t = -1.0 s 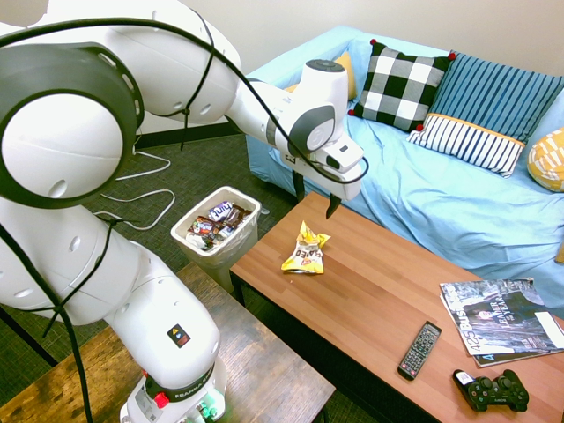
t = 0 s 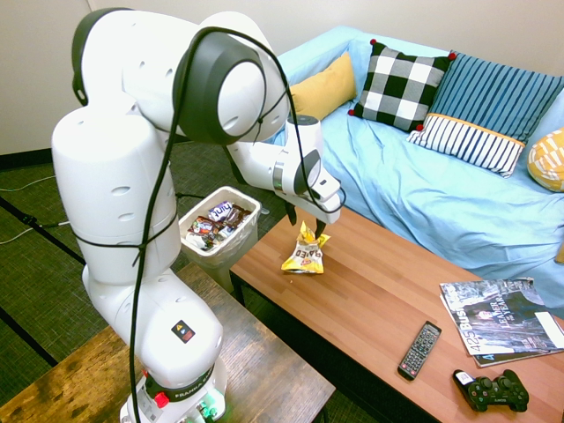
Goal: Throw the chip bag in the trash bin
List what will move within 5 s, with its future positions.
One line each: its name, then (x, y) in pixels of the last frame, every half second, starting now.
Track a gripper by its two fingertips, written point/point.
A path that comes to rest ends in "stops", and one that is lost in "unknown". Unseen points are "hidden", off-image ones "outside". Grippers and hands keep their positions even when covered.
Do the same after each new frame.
yellow chip bag: (306, 251) (305, 251) (304, 252) (306, 250) (308, 246) (275, 205) (231, 189) (219, 191) (213, 197) (213, 199) (210, 201)
gripper: (316, 237)/(295, 224) (318, 248)/(298, 236) (322, 251)/(303, 239) (324, 249)/(306, 237) (321, 243)/(312, 236) (288, 197)/(285, 196) (237, 179)/(237, 179) (224, 185)/(224, 185) (220, 188)/(220, 188) (224, 192)/(216, 191) (227, 192)/(211, 190)

